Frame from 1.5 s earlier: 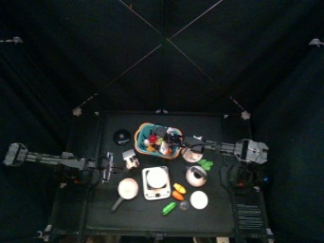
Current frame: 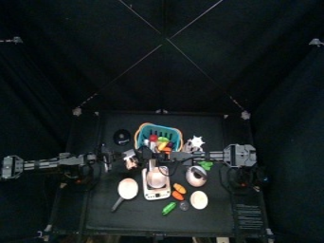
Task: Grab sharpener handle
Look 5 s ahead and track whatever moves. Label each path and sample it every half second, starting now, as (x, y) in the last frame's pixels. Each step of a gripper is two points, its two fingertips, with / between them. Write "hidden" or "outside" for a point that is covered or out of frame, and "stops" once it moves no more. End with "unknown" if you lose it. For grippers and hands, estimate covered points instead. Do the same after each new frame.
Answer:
robot's right gripper: (136, 163)/(137, 151) (135, 164)/(136, 152) (135, 163)/(135, 153) (133, 162)/(134, 153) (133, 161)/(134, 154) stops

